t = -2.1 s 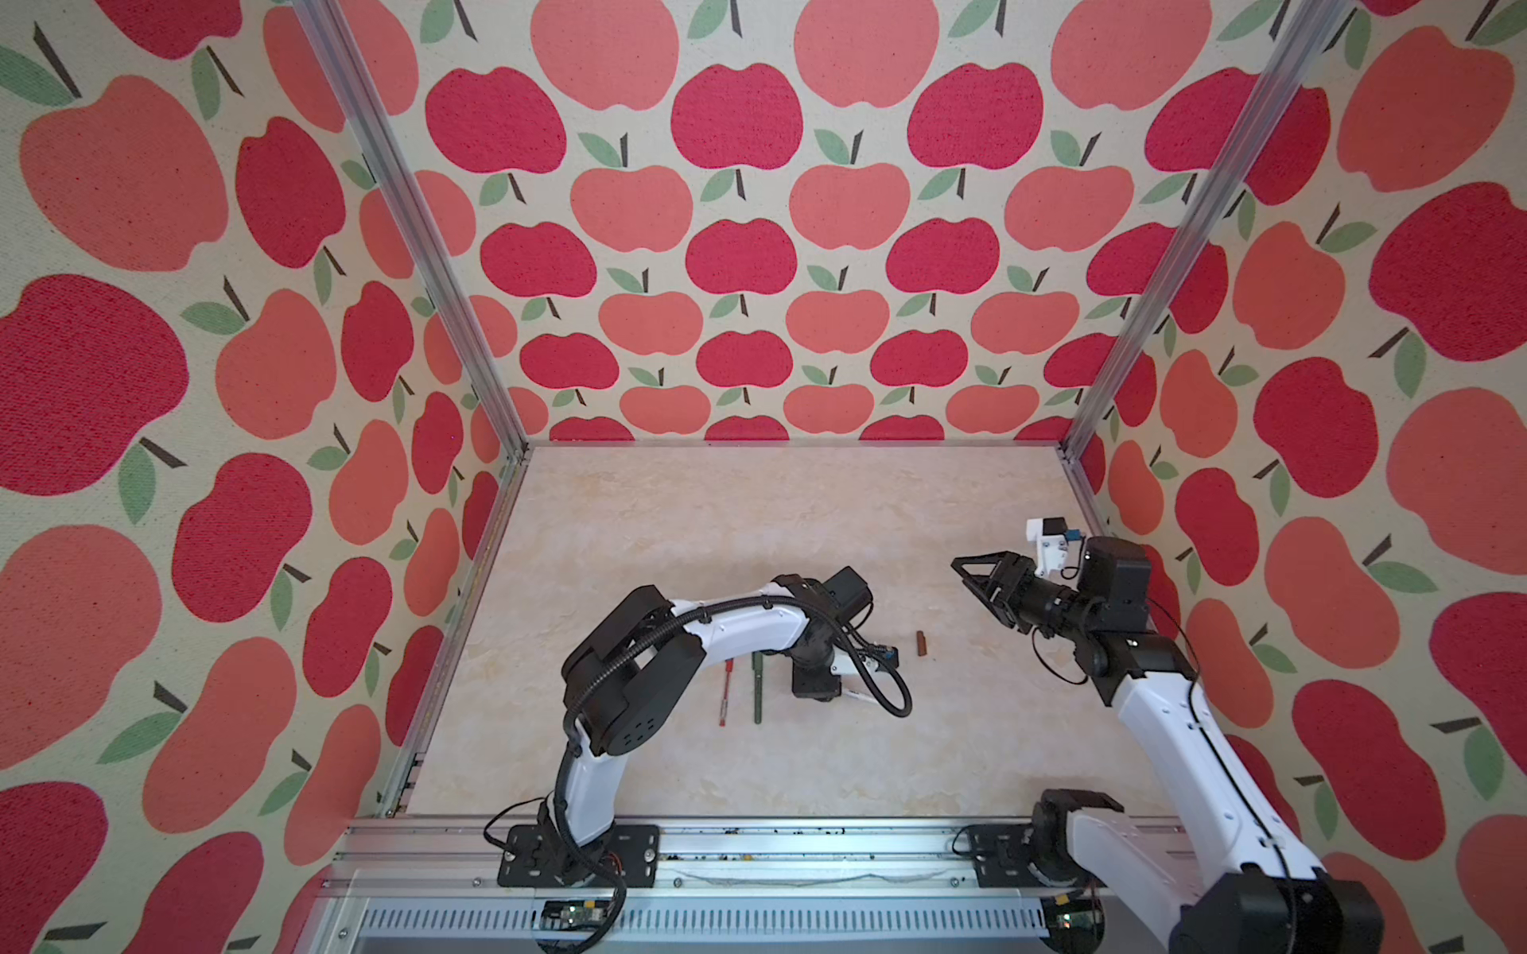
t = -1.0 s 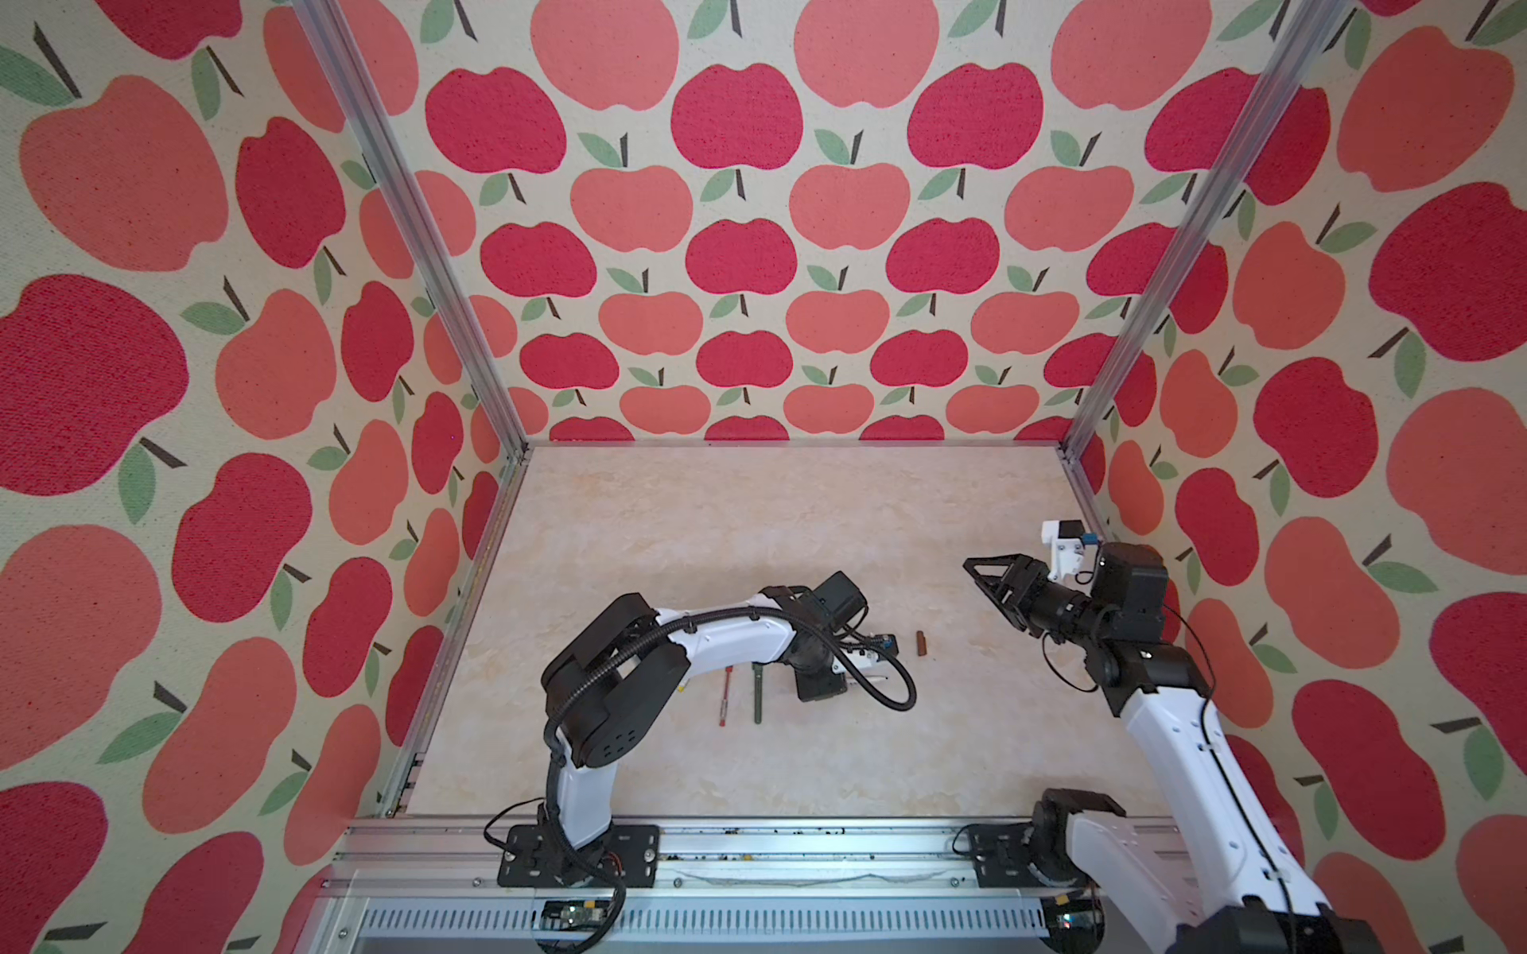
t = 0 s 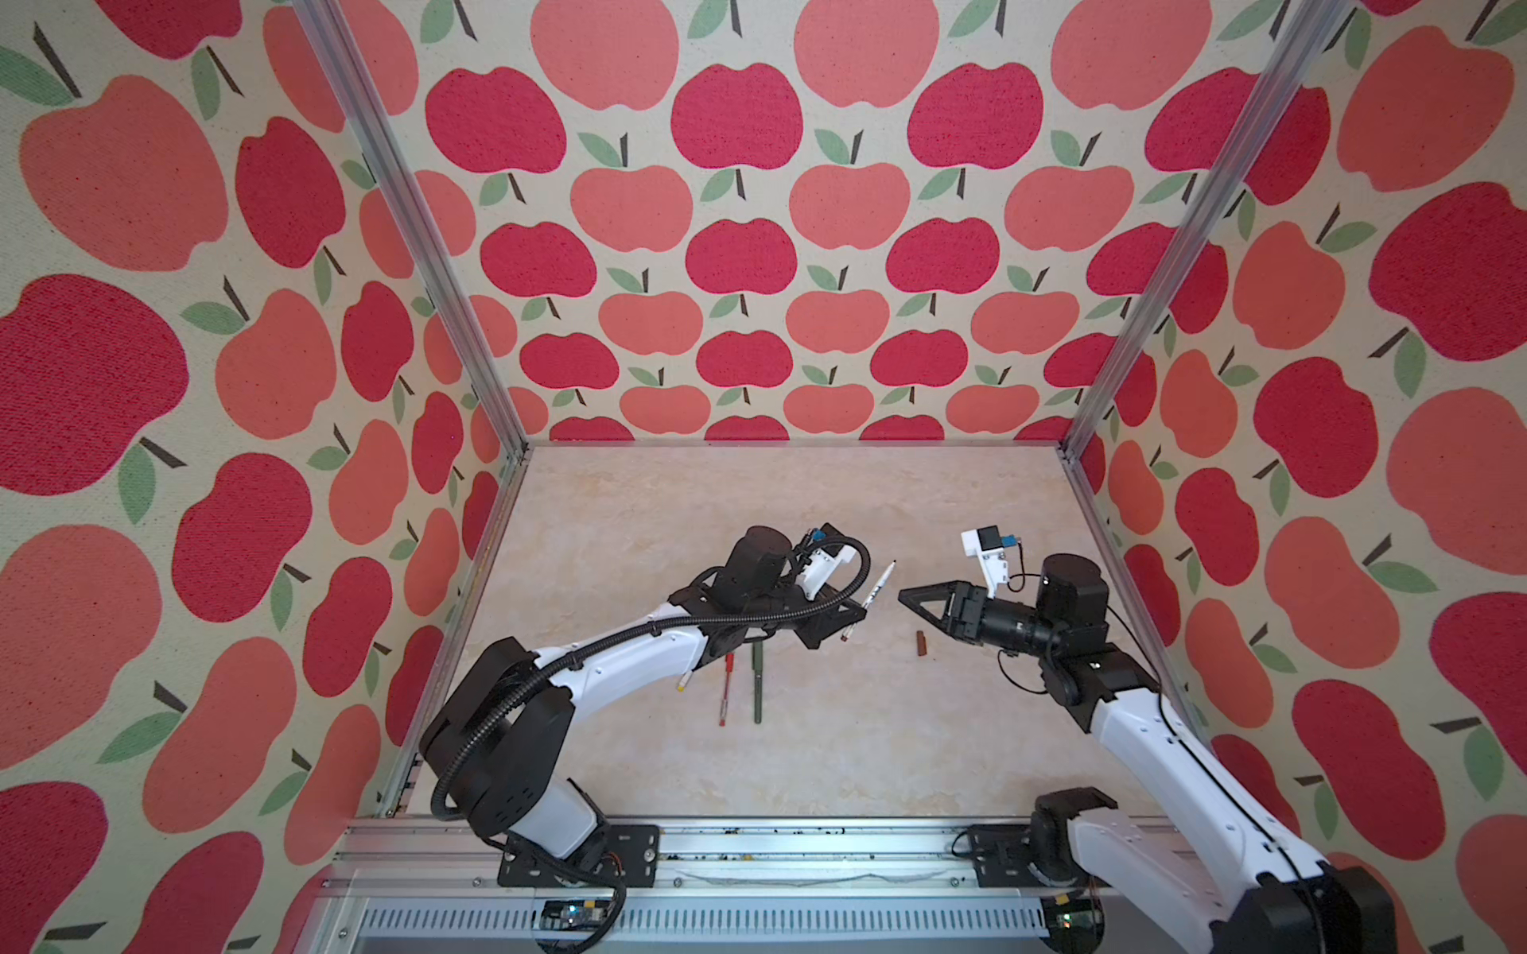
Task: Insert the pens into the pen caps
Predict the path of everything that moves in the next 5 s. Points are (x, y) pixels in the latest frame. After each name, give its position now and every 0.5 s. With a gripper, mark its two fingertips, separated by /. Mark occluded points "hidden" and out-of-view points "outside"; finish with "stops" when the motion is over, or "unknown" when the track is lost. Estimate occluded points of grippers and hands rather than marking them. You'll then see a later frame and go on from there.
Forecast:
white pen: (868, 599) (874, 599) (878, 598) (877, 597) (872, 600) (857, 596) (816, 603) (780, 626) stops
left gripper: (866, 613)/(856, 603) (874, 611)/(864, 601) (876, 612)/(866, 603) (880, 612)/(866, 601) (884, 614)/(865, 601) (866, 609)/(849, 598) (824, 618)/(809, 609) (789, 640)/(773, 633) stops
right gripper: (902, 591)/(897, 599) (882, 583)/(878, 591) (880, 570)/(876, 579) (879, 568)/(876, 576) (875, 569)/(871, 579) (890, 574)/(887, 585) (911, 606)/(911, 618) (910, 639)/(915, 653) (888, 627)/(911, 649) (879, 621)/(913, 647) (895, 627)/(930, 653)

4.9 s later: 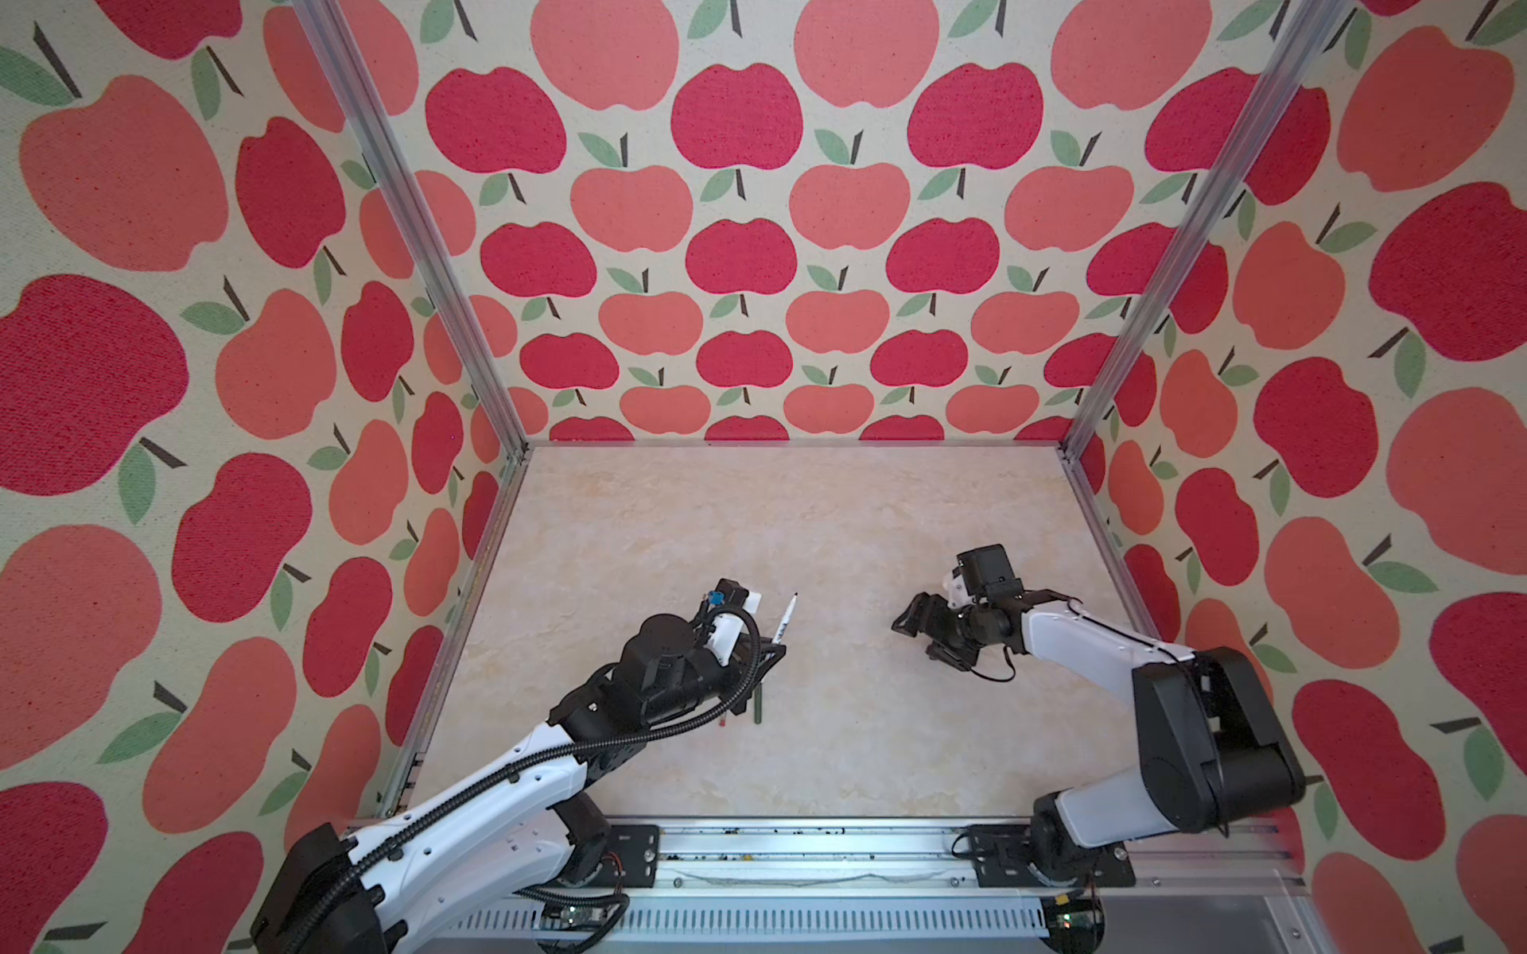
white pen: (778, 632) (778, 632) (778, 632) (778, 634) (778, 634) (778, 634) (777, 636) (776, 635) (794, 636) (832, 632) (842, 634)
brown pen cap: hidden (923, 639) hidden (945, 620) (948, 617) (948, 617) (946, 618) (937, 617) (926, 577) (909, 560) (876, 568)
left gripper: (785, 649)/(771, 639) (785, 649)/(771, 639) (785, 649)/(771, 639) (787, 651)/(771, 641) (786, 649)/(771, 642) (785, 649)/(771, 642) (785, 651)/(770, 644) (786, 649)/(769, 642) (804, 650)/(787, 643) (842, 644)/(827, 637) (854, 644)/(837, 637)
right gripper: (892, 625)/(928, 651) (904, 637)/(940, 663) (924, 632)/(959, 659) (927, 618)/(956, 636) (930, 602)/(956, 618) (936, 606)/(953, 615) (936, 606)/(950, 613) (930, 605)/(942, 613) (921, 567)/(927, 576) (907, 545)/(907, 555) (873, 551)/(873, 560)

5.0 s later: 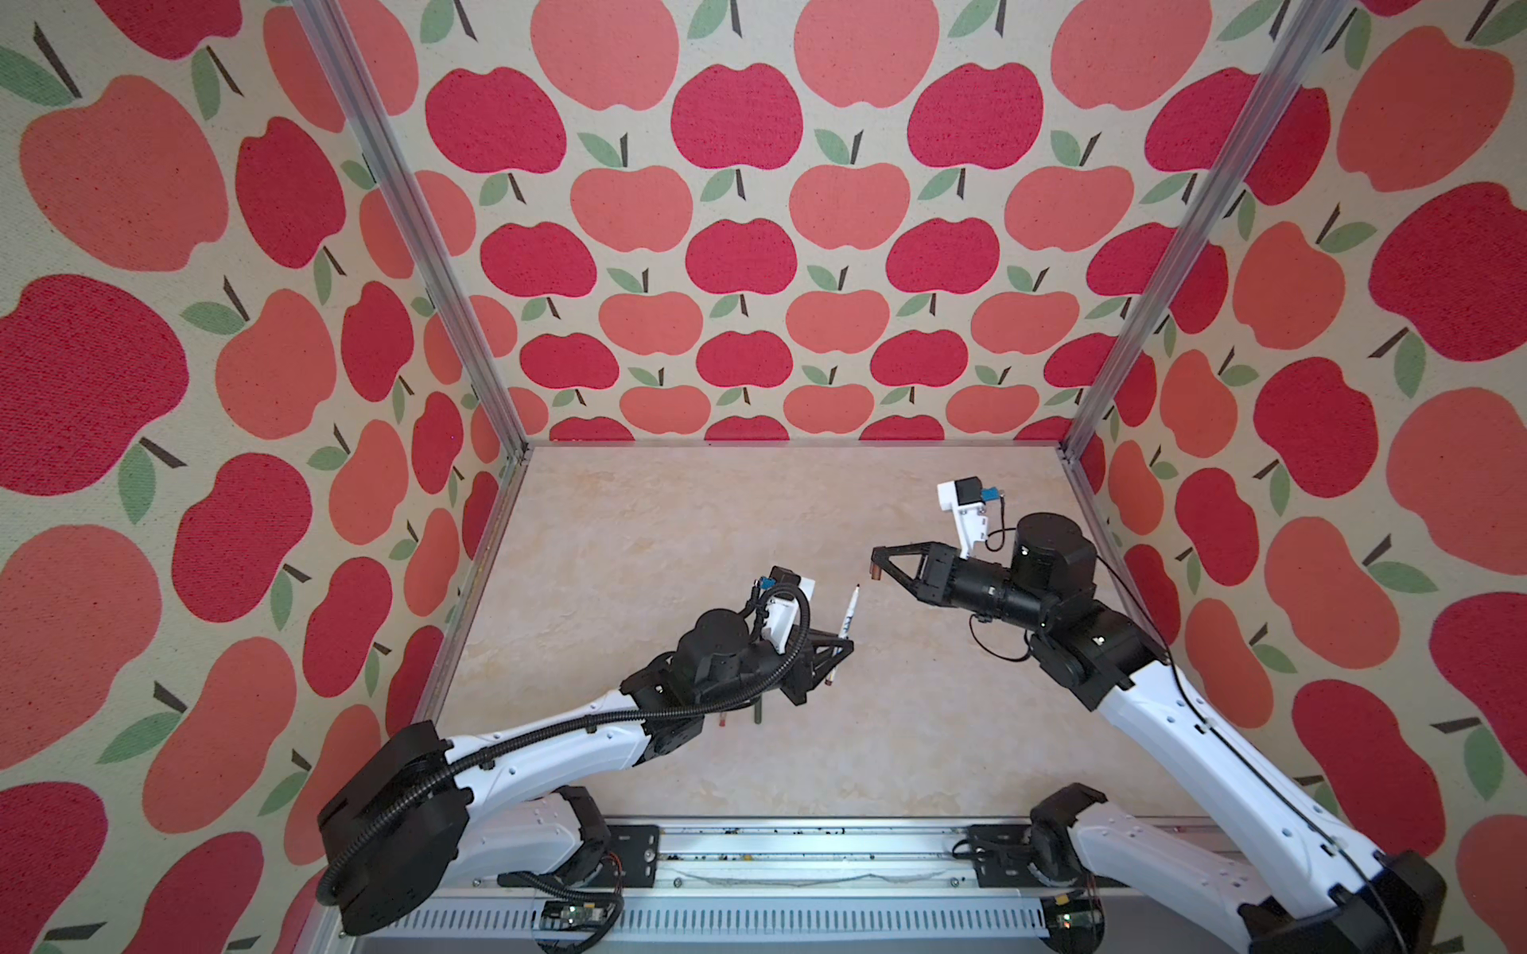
brown pen cap: (876, 568) (864, 565) (856, 572) (860, 569) (858, 570) (856, 572) (856, 573) (854, 576) (850, 579) stops
right gripper: (873, 551)/(873, 560) (861, 549)/(861, 558) (856, 556)/(854, 565) (858, 552)/(858, 562) (856, 552)/(855, 562) (854, 554)/(854, 563) (854, 556)/(852, 563) (851, 556)/(851, 566) (850, 560)/(848, 570) (845, 560)/(845, 570) (838, 567)/(838, 577)

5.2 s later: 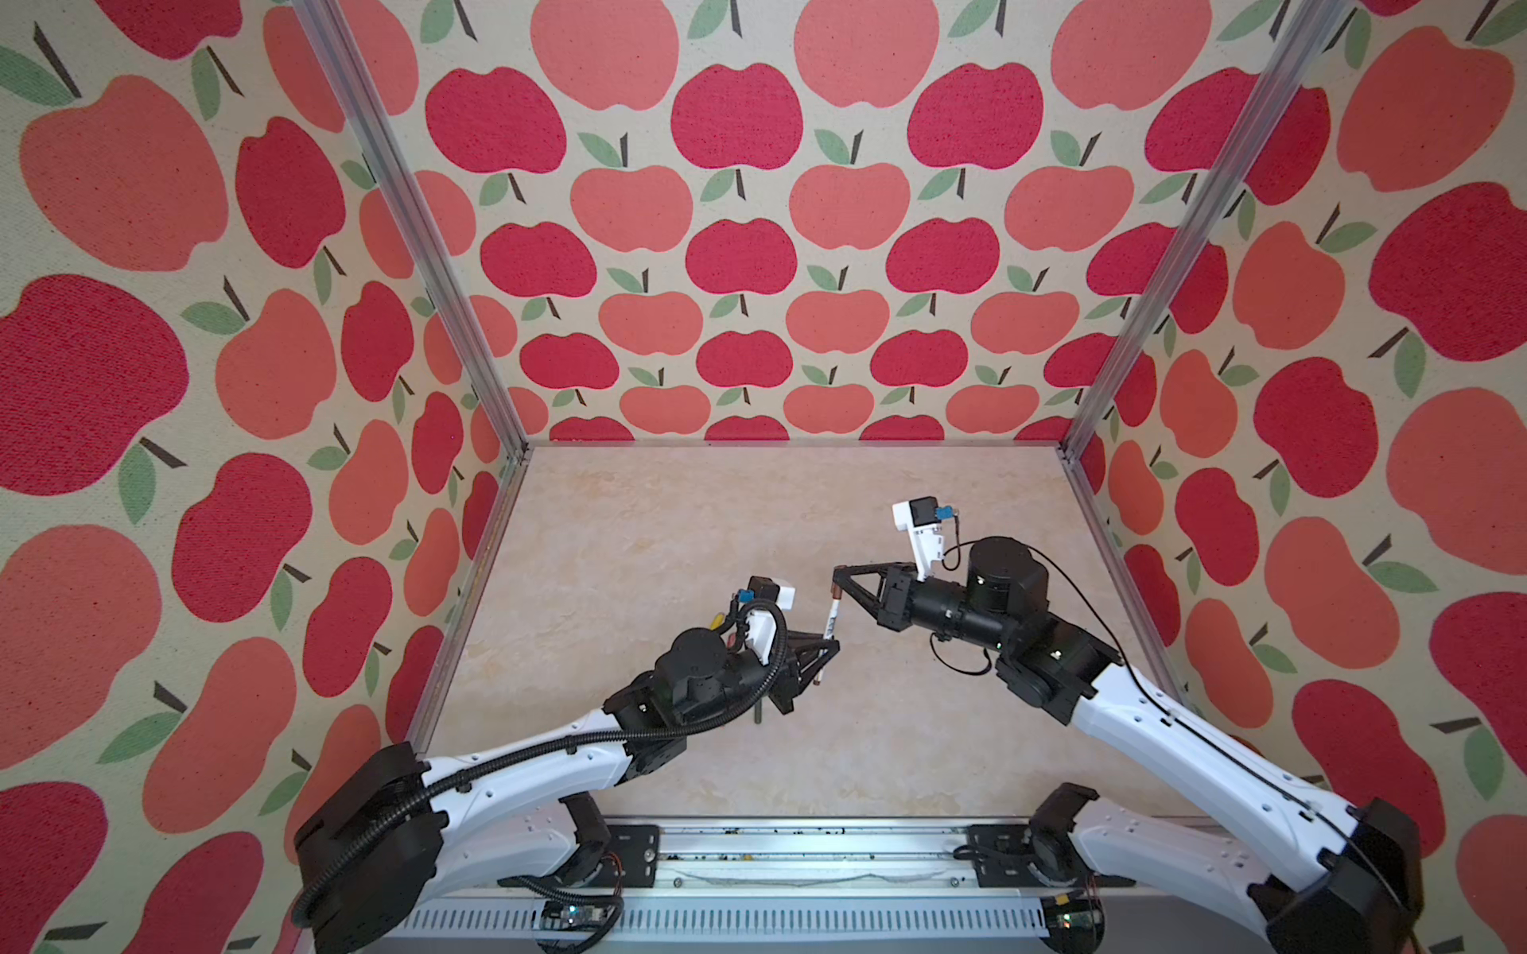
white pen: (828, 634) (822, 634) (815, 638) (808, 642) (803, 641) (799, 636) (797, 634) (797, 631) (792, 604) (792, 586) (796, 627)
brown pen cap: (837, 587) (831, 589) (824, 596) (817, 603) (811, 603) (808, 602) (804, 598) (804, 595) (794, 568) (788, 550) (794, 588)
left gripper: (840, 644)/(823, 637) (834, 640)/(817, 635) (827, 644)/(810, 638) (820, 649)/(803, 642) (818, 648)/(799, 641) (812, 646)/(796, 636) (809, 643)/(792, 634) (810, 638)/(793, 630) (807, 611)/(790, 603) (806, 593)/(788, 586) (809, 633)/(791, 628)
right gripper: (835, 570)/(835, 580) (831, 572)/(829, 582) (825, 580)/(823, 589) (820, 587)/(817, 596) (813, 587)/(811, 596) (808, 586)/(808, 596) (804, 583)/(803, 593) (804, 579)/(802, 591) (810, 601)/(802, 611) (839, 612)/(823, 623) (891, 587)/(888, 615)

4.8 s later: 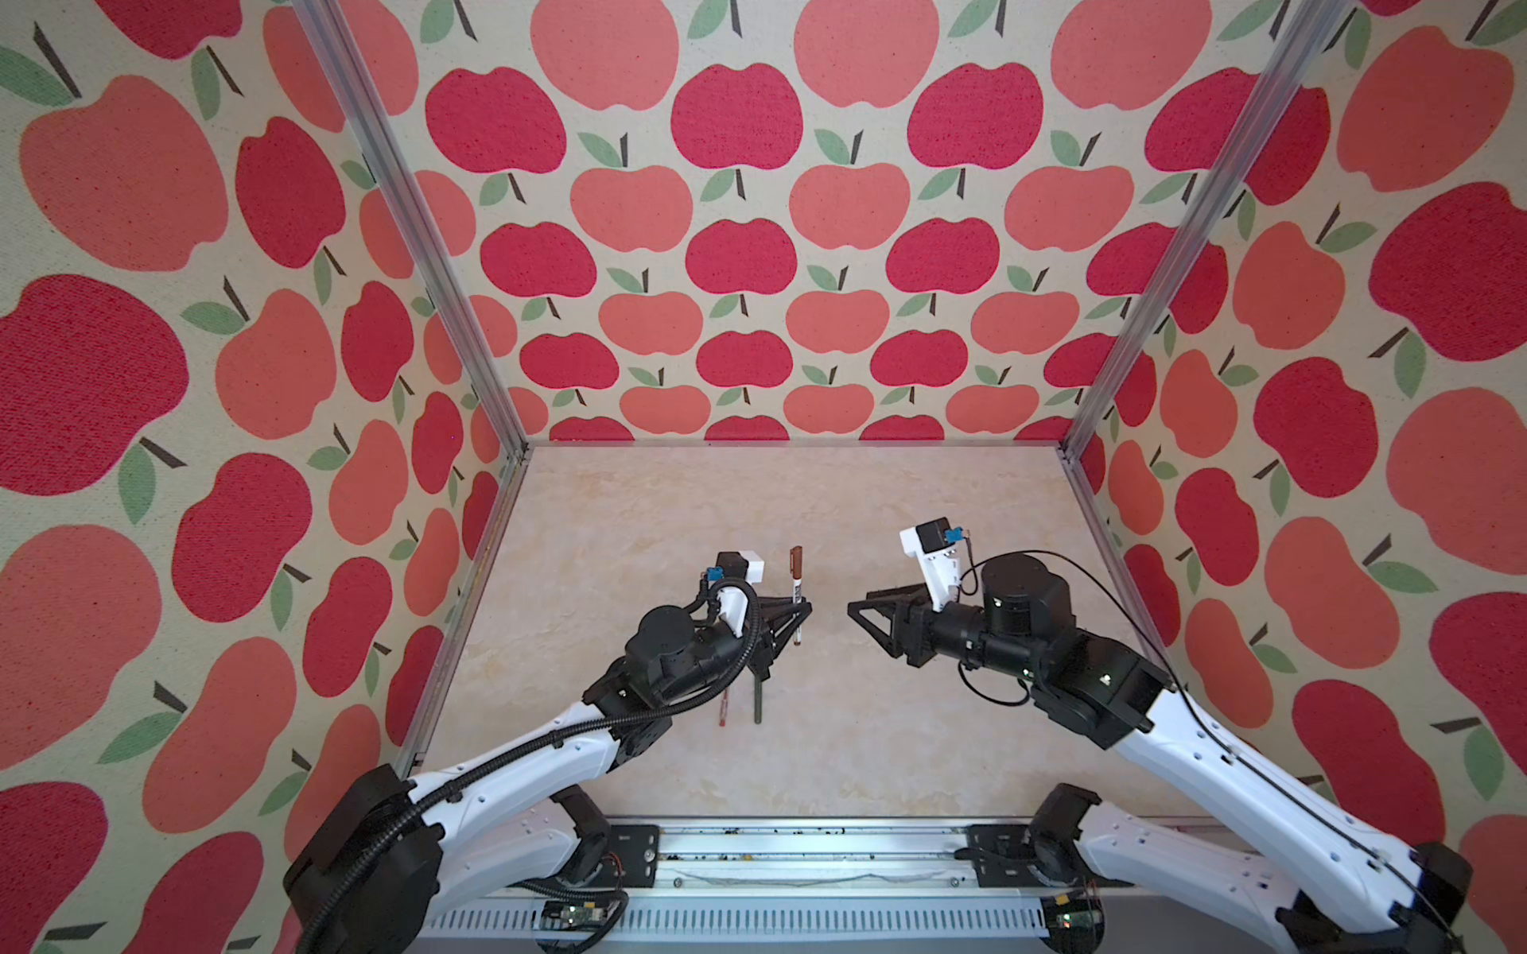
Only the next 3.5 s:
white pen: (797, 599) (795, 657) (810, 676) (823, 684) stops
brown pen cap: (794, 563) (795, 614) (806, 634) hidden hidden (816, 646) stops
left gripper: (811, 606)/(792, 599) (807, 662)/(791, 660) (819, 682)/(805, 682) (832, 674)/(819, 676) (758, 620)/(738, 625) (611, 577)/(577, 589) (613, 584)/(533, 604) (620, 572)/(544, 587)
right gripper: (866, 594)/(847, 608) (916, 580)/(928, 623) (917, 587)/(928, 627) (926, 582)/(937, 626) (962, 591)/(987, 622) (999, 613)/(1051, 619) (993, 593)/(1054, 602) (983, 553)/(1050, 558)

